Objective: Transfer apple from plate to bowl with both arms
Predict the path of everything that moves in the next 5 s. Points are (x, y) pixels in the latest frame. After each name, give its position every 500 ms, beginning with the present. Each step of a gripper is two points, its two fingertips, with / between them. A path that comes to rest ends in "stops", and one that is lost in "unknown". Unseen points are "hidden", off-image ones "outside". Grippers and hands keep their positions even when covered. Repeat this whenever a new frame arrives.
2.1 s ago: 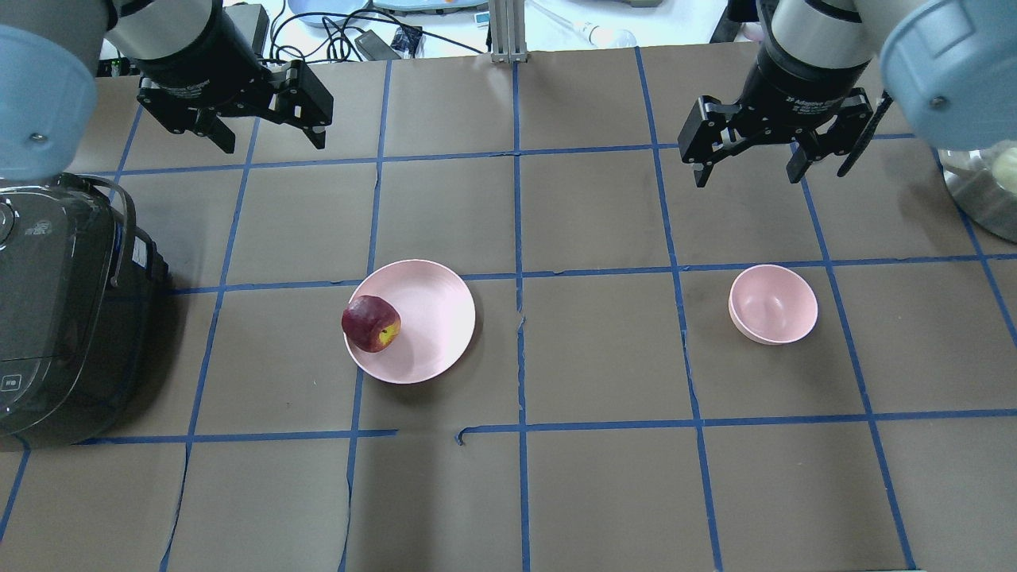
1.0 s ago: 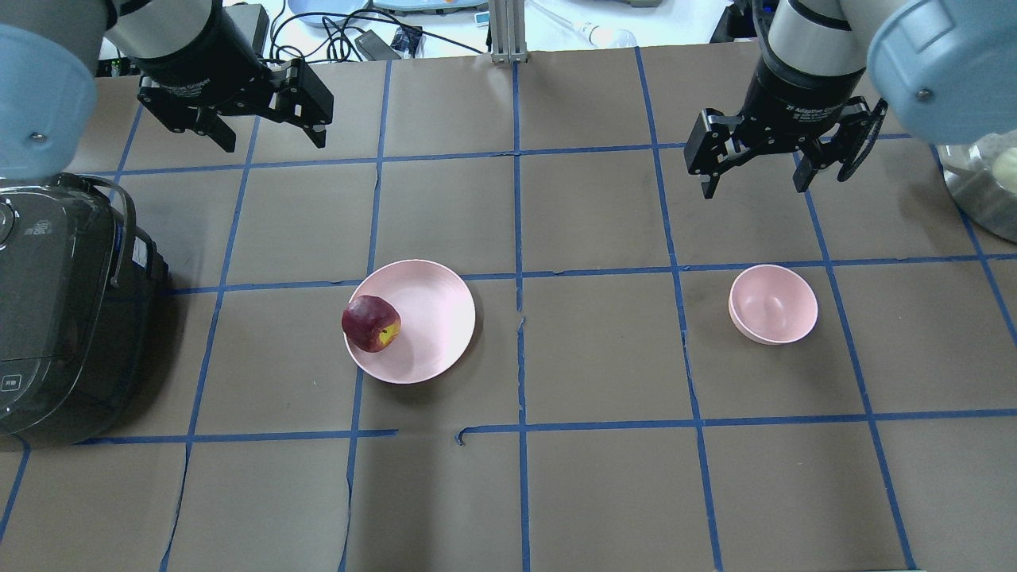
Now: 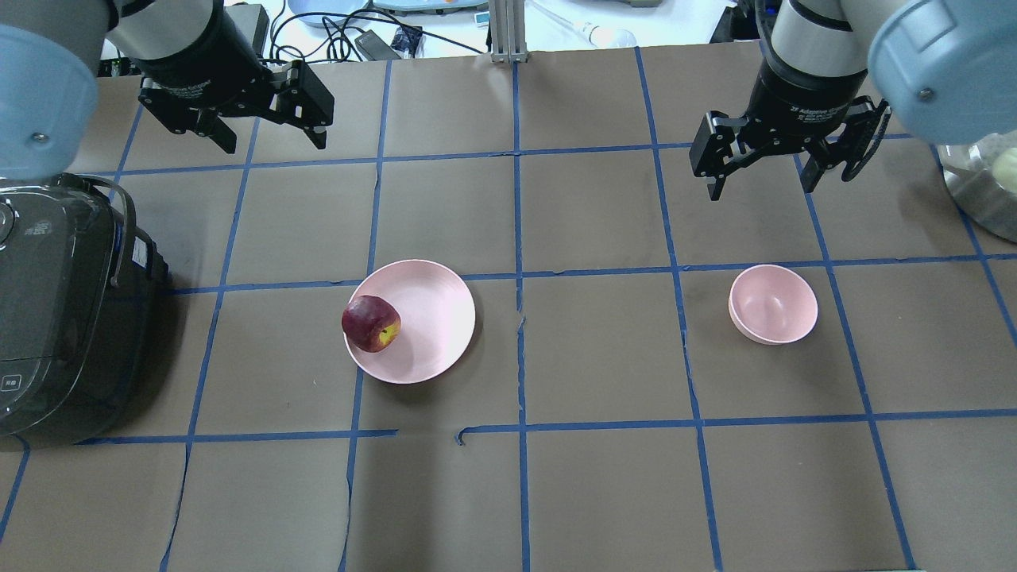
robot's left gripper: (237, 147)/(320, 141) (237, 147)/(319, 142) (236, 146)/(318, 142) (236, 146)/(319, 142) (236, 147)/(319, 143) (241, 152)/(322, 147) (271, 176)/(348, 178) (313, 218)/(375, 235) (343, 261)/(393, 285) (353, 273)/(399, 299) (356, 273)/(401, 299)
robot's right gripper: (716, 193)/(801, 186) (716, 192)/(801, 185) (715, 188)/(800, 181) (714, 185)/(797, 179) (740, 183)/(823, 176) (785, 201)/(862, 192) (791, 236)/(857, 224) (793, 286)/(852, 274) (781, 305)/(836, 295) (777, 312)/(827, 303) (788, 313)/(807, 310)

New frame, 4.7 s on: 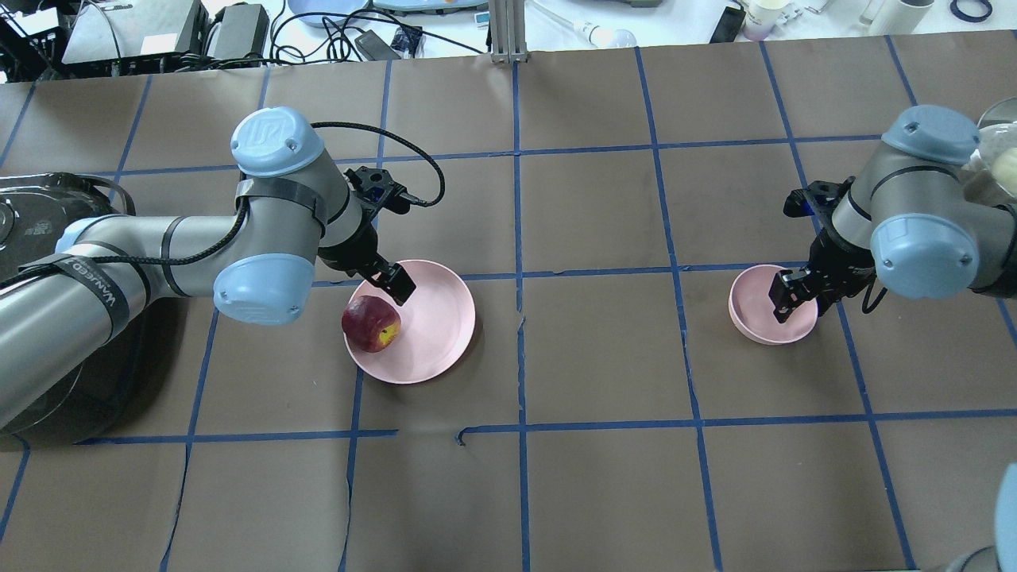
red apple: (370, 323) (370, 323) (370, 323) (370, 323) (370, 322) (364, 317) (368, 306) (386, 287) (404, 268) (440, 259) (507, 267)
small pink bowl: (772, 305) (764, 304) (753, 304) (692, 304) (636, 304) (621, 310) (613, 313) stops
robot's left gripper: (357, 273)/(402, 299) (353, 275)/(399, 301) (353, 286)/(398, 311) (353, 294)/(398, 319) (352, 297)/(396, 321) (356, 299)/(391, 318) (344, 286)/(381, 305) (341, 261)/(384, 273) (364, 243)/(411, 245) (412, 240)/(459, 234) (487, 242)/(534, 231)
robot's right gripper: (778, 314)/(820, 307) (797, 310)/(800, 309) (786, 300)/(788, 299) (739, 298)/(742, 298) (671, 306)/(673, 306) (650, 316)/(653, 316) (644, 316)/(658, 316) (635, 298)/(675, 298) (650, 246)/(714, 247) (693, 210)/(764, 213) (723, 216)/(799, 217)

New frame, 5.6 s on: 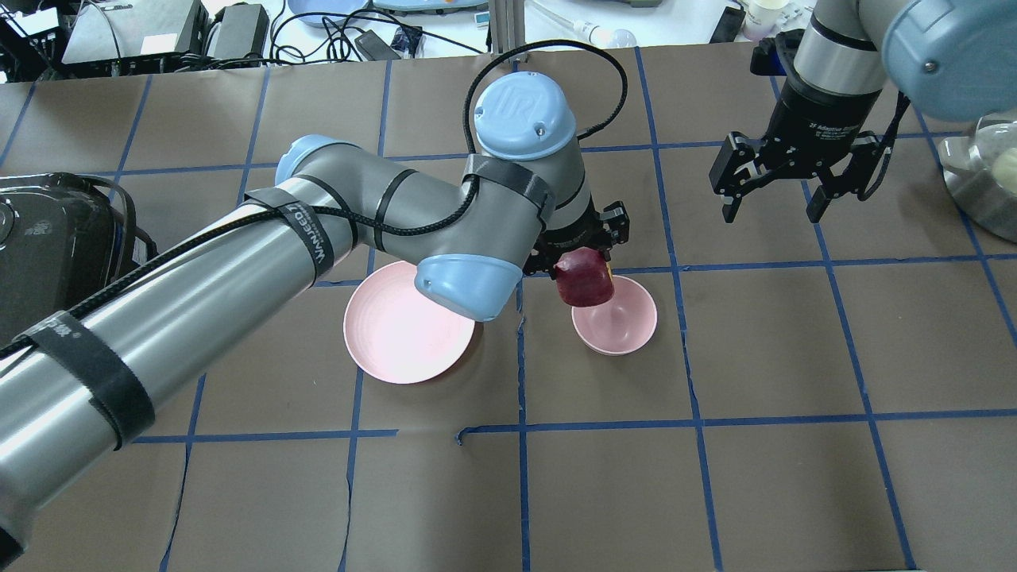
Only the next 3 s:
red apple: (583, 276) (592, 290) (600, 304) (611, 308) stops
robot's left gripper: (556, 271)/(603, 254) (574, 294)/(620, 278) (576, 300)/(623, 285) (568, 292)/(630, 275) (486, 248)/(552, 240) (314, 195)/(389, 192) (215, 152)/(302, 158)
robot's right gripper: (730, 216)/(808, 217) (729, 216)/(806, 216) (731, 214)/(809, 214) (735, 211)/(814, 212) (739, 205)/(821, 205) (712, 202)/(795, 207) (709, 196)/(794, 202)

